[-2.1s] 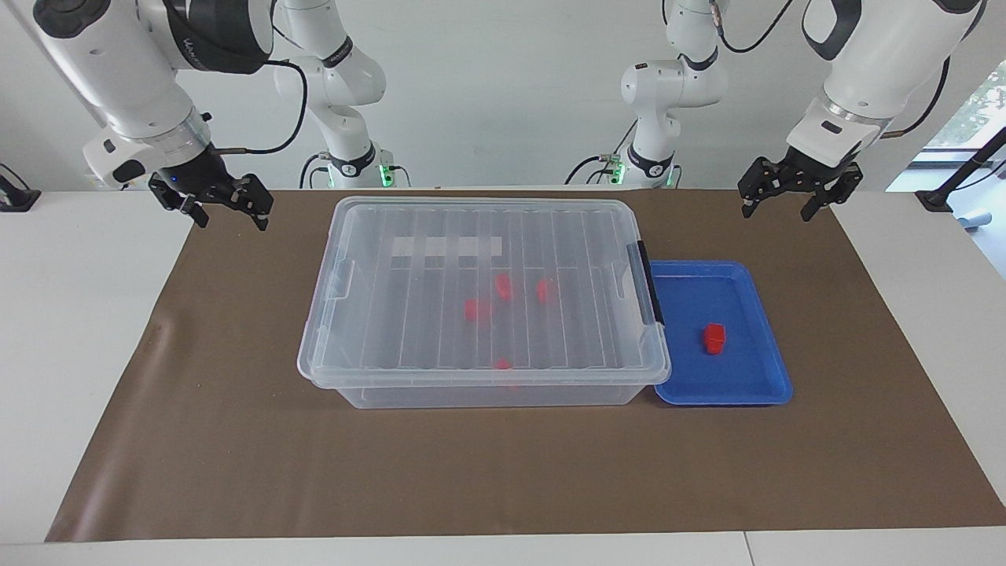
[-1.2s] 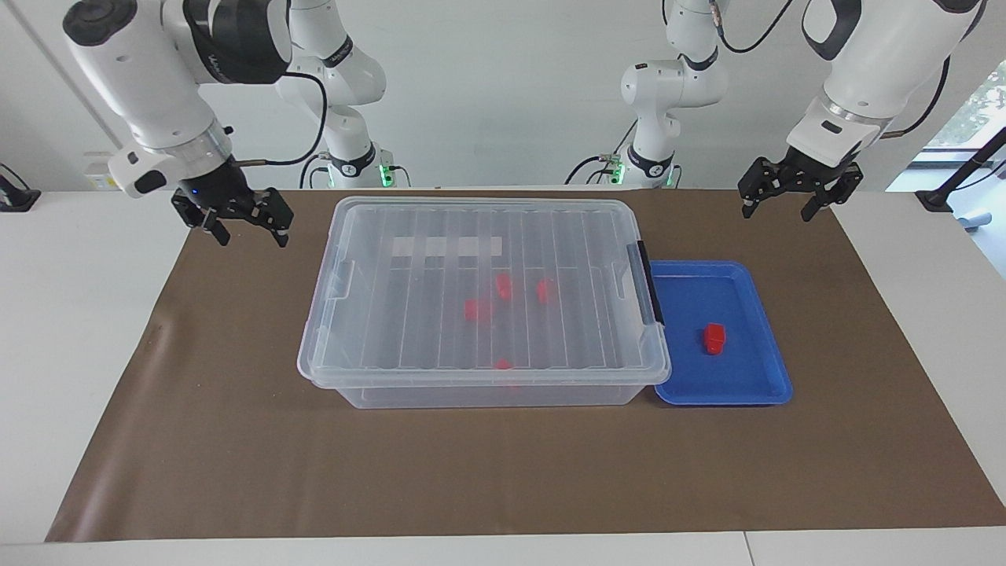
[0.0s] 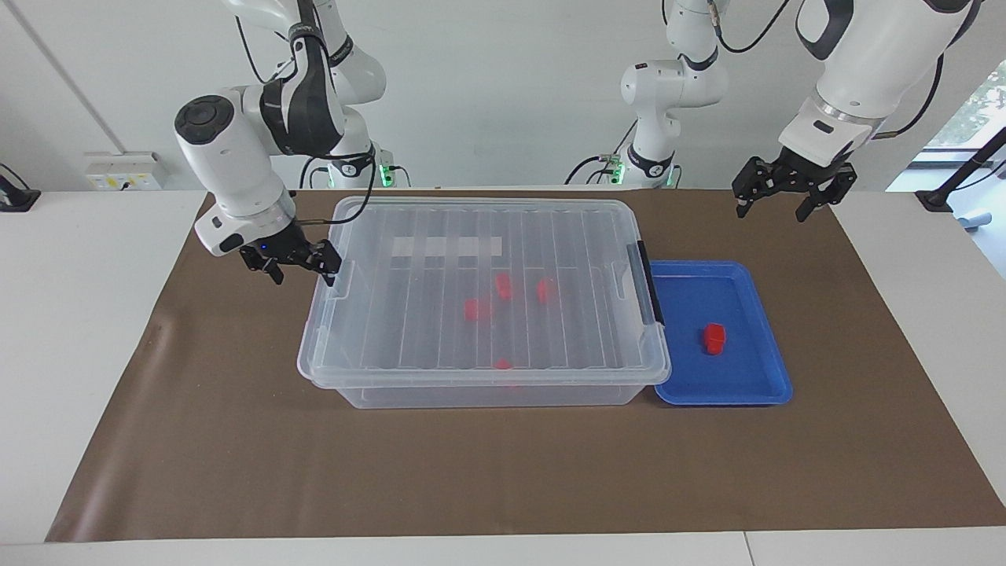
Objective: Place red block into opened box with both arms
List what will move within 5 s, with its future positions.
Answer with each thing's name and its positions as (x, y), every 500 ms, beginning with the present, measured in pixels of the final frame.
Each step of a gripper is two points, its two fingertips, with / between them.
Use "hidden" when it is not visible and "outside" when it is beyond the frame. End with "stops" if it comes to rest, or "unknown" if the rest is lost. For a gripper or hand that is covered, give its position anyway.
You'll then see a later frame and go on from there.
clear plastic lid: (484, 288) (458, 288) (428, 288) (409, 286) (364, 285) (343, 285) stops
red block: (714, 338) (714, 338) (714, 338) (714, 338) (714, 338) (714, 338) (719, 322) (702, 281) (633, 279) (595, 309) (582, 332)
robot's left gripper: (746, 212)/(802, 215) (742, 240)/(797, 242) (719, 281)/(768, 283) (705, 317)/(750, 320) (702, 329)/(746, 336) (703, 333)/(733, 339) (717, 317)/(733, 320) (698, 274)/(717, 276) (625, 268)/(643, 267) (580, 310)/(596, 307) (572, 339)/(587, 336)
robot's right gripper: (278, 283)/(325, 285) (256, 285)/(304, 285) (226, 287)/(275, 284) (193, 285)/(243, 280) (165, 282)/(217, 277) (146, 278)/(199, 272) (138, 276)/(192, 270) (144, 276)/(197, 270) (155, 251)/(210, 245) (185, 223)/(241, 221) (185, 223)/(241, 221)

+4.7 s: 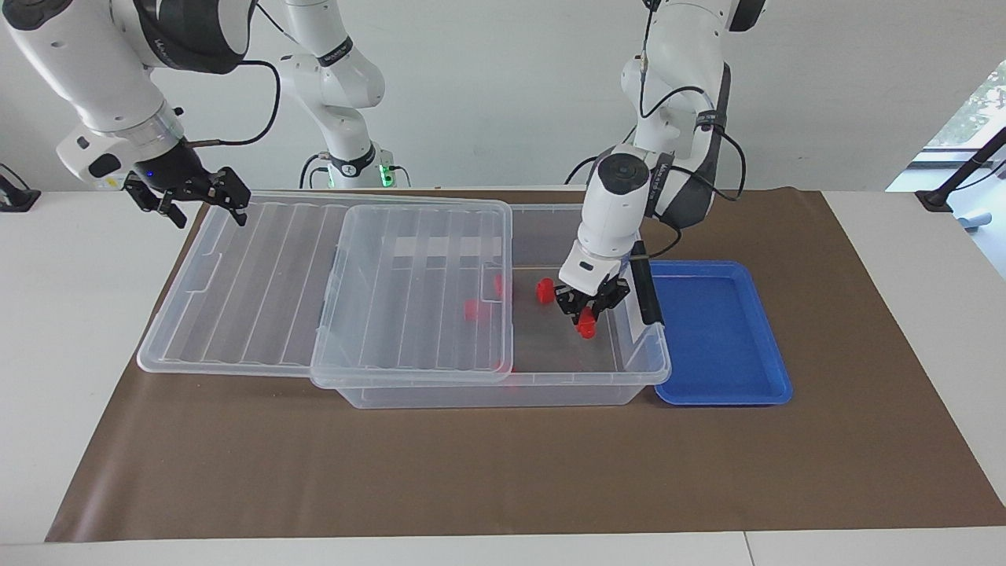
clear plastic lid: (335, 283) (335, 283) (335, 283) (335, 283) (335, 283) (340, 284) (370, 287) (424, 288) (458, 288) (471, 288) (476, 288)
red block: (586, 322) (579, 339) (575, 346) stops
robot's left gripper: (577, 322)/(593, 320) (569, 345)/(583, 343) (560, 344)/(593, 339) (580, 288)/(627, 280) (659, 259)/(709, 256) (719, 240)/(772, 241) (753, 224)/(806, 226) stops
robot's right gripper: (184, 223)/(241, 221) (183, 223)/(239, 222) (182, 233)/(215, 231) (160, 243)/(160, 243) (161, 269)/(161, 269) (171, 277)/(172, 276) (206, 284)/(207, 284) (260, 287)/(261, 287) (291, 286)/(292, 286) (306, 283)/(306, 283) (310, 283)/(310, 283)

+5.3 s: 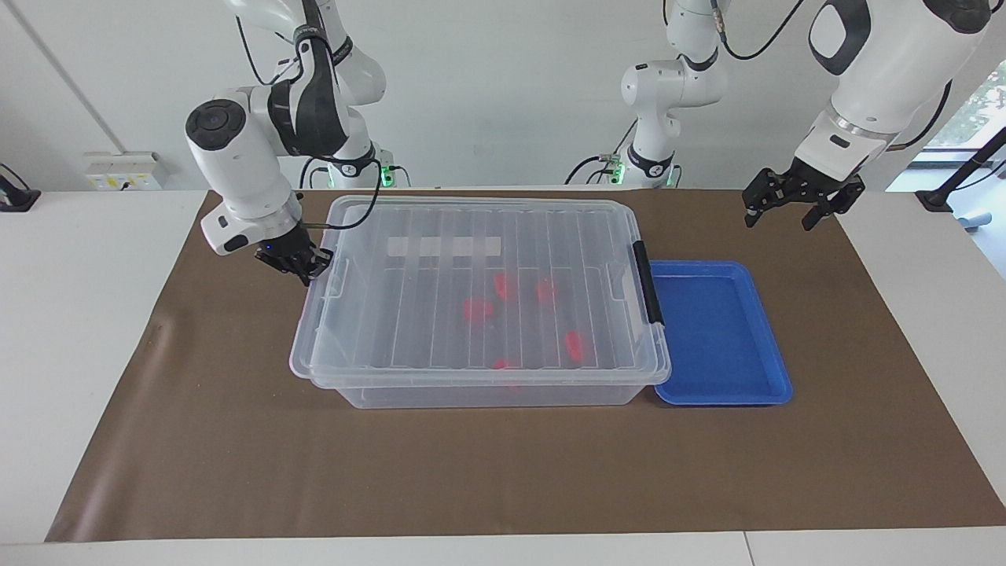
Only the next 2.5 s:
robot's right gripper: (310, 283)/(311, 283) (318, 282)/(319, 282) (284, 260)/(287, 261) (229, 218)/(272, 225) (195, 223)/(249, 230) (197, 226)/(252, 230)

